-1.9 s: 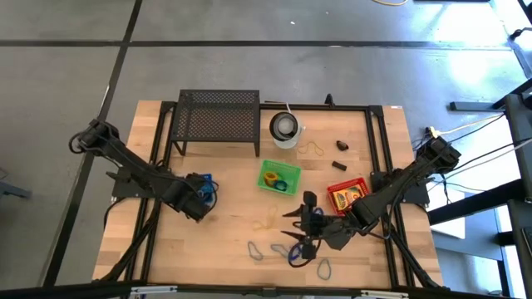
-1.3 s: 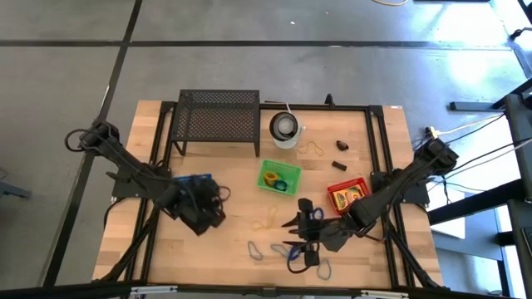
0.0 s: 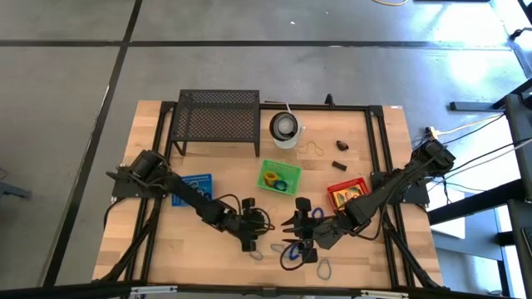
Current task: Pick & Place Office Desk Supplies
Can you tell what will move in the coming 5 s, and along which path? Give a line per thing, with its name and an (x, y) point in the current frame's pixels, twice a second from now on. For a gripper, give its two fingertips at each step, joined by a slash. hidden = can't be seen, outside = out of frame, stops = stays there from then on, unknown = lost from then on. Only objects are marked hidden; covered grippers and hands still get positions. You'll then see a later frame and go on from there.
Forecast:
yellow rubber band: (266, 219) (266, 219) (268, 219) (267, 218) (265, 218) (236, 208) hidden hidden hidden hidden hidden
robot's left gripper: (260, 221)/(260, 230) (258, 229)/(258, 230) (264, 225)/(264, 225) (263, 214)/(263, 214) (262, 215)/(262, 215) (236, 205)/(236, 205) (190, 188)/(190, 188) (176, 190)/(176, 190) (189, 193)/(189, 193) (187, 190)/(192, 194) (211, 191)/(216, 198)

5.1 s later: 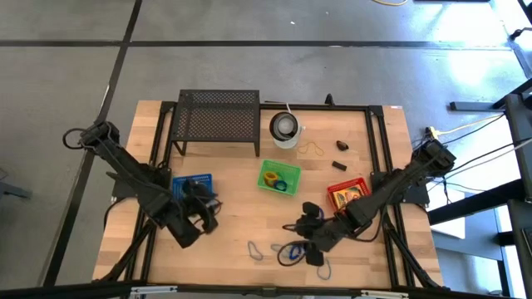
bright blue hair tie: (295, 252) (292, 252) (289, 253) (284, 255) (284, 255) (284, 254) (282, 248) (277, 224) (272, 206) (271, 192) (274, 174)
robot's left gripper: (218, 195)/(222, 203) (231, 209)/(234, 217) (231, 209)/(234, 217) (231, 209)/(234, 217) (231, 209)/(234, 217) (231, 209)/(233, 217) (231, 209)/(233, 217) (231, 208)/(233, 216) (231, 205)/(234, 213) stops
robot's right gripper: (293, 245)/(292, 232) (300, 254)/(296, 241) (294, 253)/(291, 242) (292, 248)/(292, 246) (291, 247)/(291, 243) (283, 250)/(283, 241) (282, 244)/(282, 243) (276, 224)/(276, 223) (270, 209)/(270, 207) (272, 185)/(273, 184) (275, 171)/(275, 170)

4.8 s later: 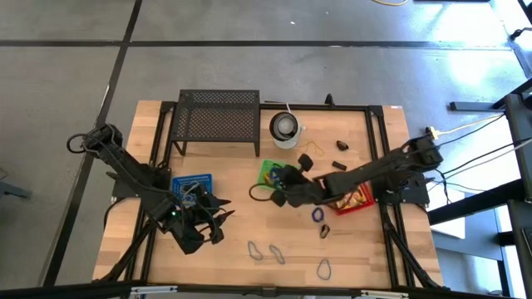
robot's right gripper: (275, 171)/(276, 170) (274, 174)/(275, 173) (270, 182)/(275, 175) (282, 208)/(285, 199) (303, 229)/(307, 222) (308, 223)/(313, 217) (315, 221)/(319, 215) (318, 216)/(323, 209) (319, 217)/(324, 211) (316, 220)/(319, 213) (315, 221)/(317, 213)

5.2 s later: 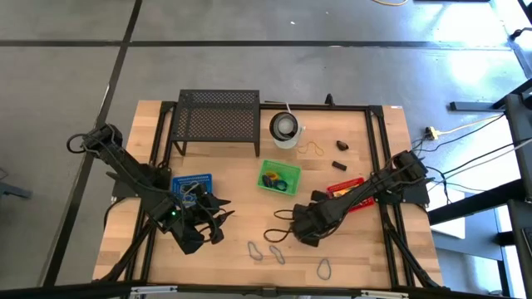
dark blue hair tie: hidden hidden hidden hidden hidden hidden (263, 203) (267, 182) hidden hidden hidden
robot's left gripper: (231, 203)/(234, 211) (231, 203)/(234, 211) (231, 203)/(234, 211) (231, 203)/(234, 211) (231, 203)/(234, 211) (231, 203)/(234, 211) (231, 203)/(234, 211) (233, 205)/(236, 213) (235, 205)/(238, 212) (237, 205)/(240, 213) (242, 214)/(245, 223)
robot's right gripper: (309, 222)/(311, 215) (301, 223)/(303, 215) (300, 222)/(304, 214) (301, 221)/(304, 214) (301, 219)/(301, 218) (286, 212)/(286, 211) (262, 217)/(262, 216) (266, 188)/(266, 188) (278, 176)/(279, 175) (276, 179)/(280, 175) (273, 184)/(279, 177)

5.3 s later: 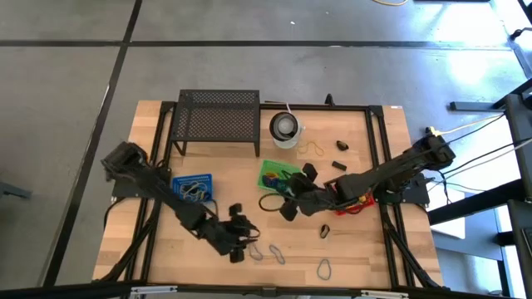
gray rubber band: (254, 251) (254, 251) (254, 251) (255, 236) (255, 207) (252, 215) (251, 219) hidden hidden (196, 195) hidden
robot's left gripper: (256, 228)/(256, 240) (257, 244)/(254, 255) (250, 239)/(249, 243) (252, 231)/(252, 231) (250, 202)/(250, 202) (252, 212)/(252, 213) (238, 206)/(238, 206) (190, 184)/(190, 185) (187, 185)/(187, 185) (180, 187)/(180, 187) (179, 186)/(183, 190)
robot's right gripper: (276, 189)/(281, 181) (278, 191)/(282, 183) (279, 191)/(283, 183) (279, 191)/(283, 183) (279, 191)/(283, 184) (274, 205)/(277, 196) (276, 211)/(278, 202) stops

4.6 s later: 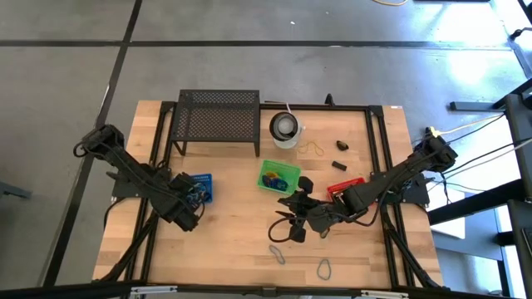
robot's left gripper: (180, 187)/(180, 187) (180, 186)/(185, 190) (216, 192)/(220, 198) (236, 208)/(239, 215) (250, 220)/(252, 228) (249, 224)/(251, 232) (248, 226)/(249, 234) (248, 225)/(249, 233) (248, 225)/(249, 233) (248, 225)/(249, 233) (255, 226)/(256, 234)
robot's right gripper: (276, 211)/(278, 202) (276, 211)/(278, 202) (276, 211)/(278, 202) (276, 210)/(278, 201) (274, 211)/(276, 202) (294, 233)/(295, 224) (321, 246)/(320, 238) (324, 244)/(323, 235) (327, 235)/(326, 226) (326, 232)/(326, 232) (299, 234)/(299, 234)

